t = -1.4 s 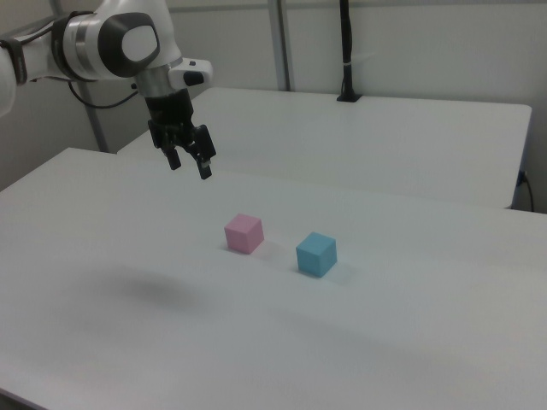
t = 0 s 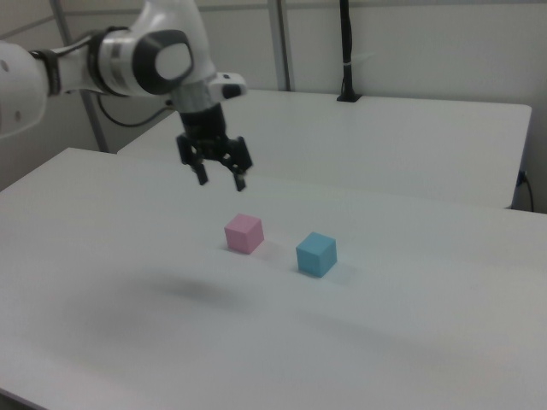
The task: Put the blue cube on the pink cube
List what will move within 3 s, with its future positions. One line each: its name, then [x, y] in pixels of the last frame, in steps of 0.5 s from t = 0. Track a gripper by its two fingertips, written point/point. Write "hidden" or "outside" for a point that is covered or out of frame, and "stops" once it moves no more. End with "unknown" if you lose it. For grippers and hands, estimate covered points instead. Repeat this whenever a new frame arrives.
blue cube: [316, 254] [316, 254] [316, 253] [289, 237] [263, 220] [245, 211] [241, 213]
gripper: [241, 189]/[206, 184] [308, 232]/[274, 224] [332, 253]/[300, 243] [331, 253]/[312, 247] [284, 215]/[266, 210] [254, 212]/[236, 207] [249, 192]/[221, 184]

